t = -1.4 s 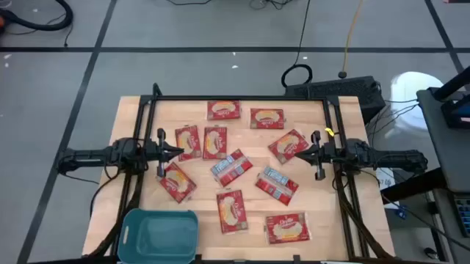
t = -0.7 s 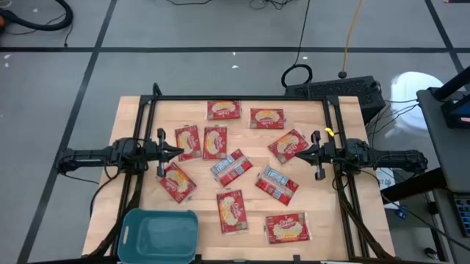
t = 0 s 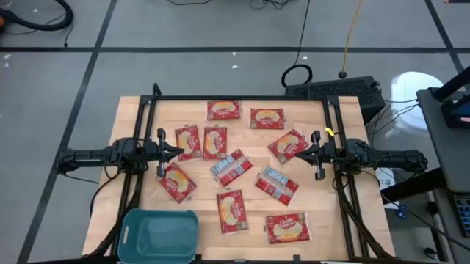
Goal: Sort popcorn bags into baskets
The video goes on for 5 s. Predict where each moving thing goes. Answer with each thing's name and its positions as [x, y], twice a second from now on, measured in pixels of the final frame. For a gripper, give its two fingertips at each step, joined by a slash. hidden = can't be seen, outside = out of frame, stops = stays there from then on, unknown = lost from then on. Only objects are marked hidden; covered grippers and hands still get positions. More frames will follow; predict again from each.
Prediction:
robot's left gripper: [184, 151]/[184, 152] [184, 151]/[184, 152] [184, 151]/[184, 152] [184, 151]/[184, 152] [184, 151]/[184, 152] [184, 151]/[184, 152] [184, 151]/[184, 152] [184, 150]/[184, 152] [182, 144]/[182, 145] [176, 131]/[176, 133] [177, 114]/[177, 116]
robot's right gripper: [294, 156]/[294, 156] [294, 156]/[294, 156] [294, 154]/[294, 154] [294, 152]/[294, 152] [295, 153]/[295, 153] [306, 138]/[306, 138] [313, 126]/[313, 126] [304, 131]/[304, 131] [288, 136]/[288, 136] [276, 141]/[276, 141] [273, 145]/[273, 145]

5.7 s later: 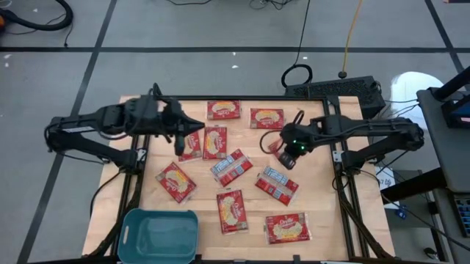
red popcorn bag: [288, 146] [288, 146] [287, 146] [287, 146] [285, 150] [284, 154] [283, 156] [282, 156] [280, 159] [277, 163] [273, 168]
robot's left gripper: [206, 126]/[206, 127] [217, 137]/[218, 138] [223, 139]/[223, 140] [230, 137]/[231, 138] [231, 137]/[231, 138] [237, 142]/[238, 143] [238, 142]/[238, 143] [238, 143]/[238, 144] [238, 143]/[238, 144] [247, 150]/[249, 156] [253, 163]/[256, 179]
robot's right gripper: [284, 154]/[284, 154] [277, 168]/[277, 161] [284, 164]/[285, 154] [281, 163]/[281, 158] [276, 162]/[276, 162] [286, 161]/[286, 160] [287, 166]/[287, 155] [284, 169]/[284, 161] [279, 166]/[279, 166] [274, 170]/[274, 170] [273, 174]/[273, 174]

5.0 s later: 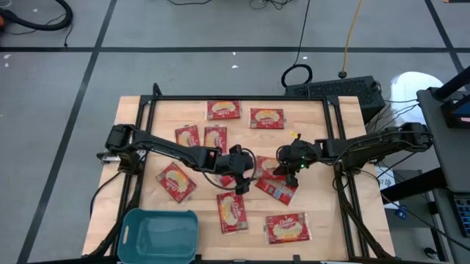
red popcorn bag: [273, 168] [275, 164] [276, 162] [277, 161] [275, 165] [269, 175] [264, 180] [261, 179] [257, 179] [248, 164] [228, 155]
robot's left gripper: [254, 164]/[256, 180] [254, 169]/[257, 181] [253, 177]/[256, 189] [253, 176]/[256, 188] [253, 176]/[256, 188] [258, 172]/[259, 186] [263, 175]/[261, 191] [264, 181]/[264, 184] [259, 175]/[259, 176] [248, 166]/[248, 167] [220, 156]/[220, 157]
robot's right gripper: [273, 174]/[273, 174] [288, 178]/[288, 174] [288, 178]/[287, 167] [284, 176]/[284, 173] [275, 177]/[275, 177] [269, 185]/[269, 185] [269, 192]/[269, 192] [265, 188]/[265, 188] [264, 174]/[264, 174] [273, 146]/[273, 143] [273, 146]/[274, 143]

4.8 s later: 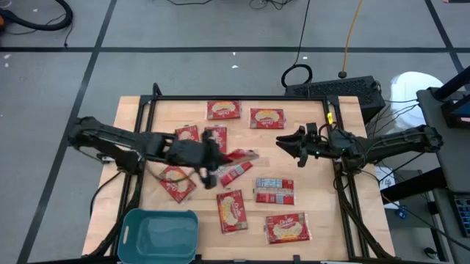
red popcorn bag: [239, 158] [213, 152] [184, 138] [173, 155] [166, 195] [162, 213] [165, 220] [167, 224] [167, 228] [167, 233] [167, 233]
robot's left gripper: [232, 159]/[232, 160] [206, 154]/[206, 155] [179, 141]/[179, 142] [172, 158]/[172, 159] [165, 198]/[165, 199] [155, 217]/[155, 218] [157, 222]/[157, 224] [162, 222]/[162, 226] [163, 221]/[163, 229] [150, 220]/[150, 234] [164, 200]/[164, 207]
robot's right gripper: [276, 143]/[276, 139] [271, 150]/[271, 147] [249, 139]/[250, 135] [212, 148]/[215, 144] [203, 166]/[206, 160] [207, 170]/[211, 164] [216, 182]/[219, 176] [223, 182]/[226, 175] [223, 178]/[225, 171] stops

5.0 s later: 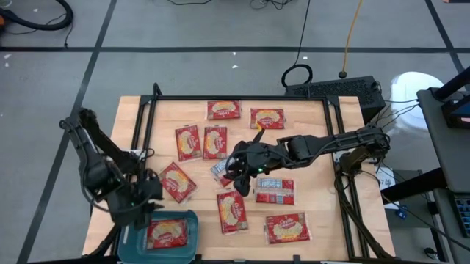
red and blue popcorn bag: [275, 191] [275, 191] [275, 191] [275, 191] [275, 191] [275, 191] [275, 191] [275, 191] [275, 191] [275, 191] [267, 197]
robot's left gripper: [164, 200]/[164, 207] [178, 182]/[178, 185] [186, 177]/[186, 180] [189, 178]/[189, 181] [189, 177]/[190, 180] [189, 178]/[189, 181] [188, 181]/[188, 184] [190, 176]/[190, 179] [188, 181]/[188, 184] [189, 182]/[190, 186] [189, 184]/[191, 188]
robot's right gripper: [225, 175]/[227, 168] [240, 169]/[246, 166] [266, 177]/[273, 173] [270, 186]/[277, 181] [277, 193]/[284, 187] [271, 191]/[278, 186] [264, 193]/[272, 189] [267, 196]/[275, 191] [272, 194]/[278, 187] [275, 193]/[280, 183] [271, 192]/[273, 189]

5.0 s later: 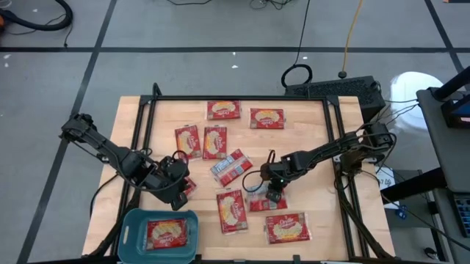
red and blue popcorn bag: [267, 197] [265, 199] [265, 199] [265, 199] [261, 200] [259, 201] [266, 198] [268, 179] [271, 159] [275, 139] [265, 138]
robot's left gripper: [189, 184]/[191, 188] [190, 183]/[192, 187] [197, 181]/[199, 185] [200, 186]/[202, 190] [201, 190]/[203, 194] [202, 188]/[204, 192] [203, 187]/[205, 191] [224, 185]/[225, 190] [238, 156]/[239, 161] [239, 143]/[240, 148] [233, 153]/[233, 161]
robot's right gripper: [271, 192]/[273, 189] [267, 188]/[267, 188] [273, 184]/[274, 184] [260, 196]/[260, 184] [254, 202]/[254, 191] [255, 194]/[255, 194] [258, 189]/[258, 189] [259, 181]/[259, 181] [263, 150]/[263, 150] [271, 123]/[271, 123] [263, 118]/[263, 118]

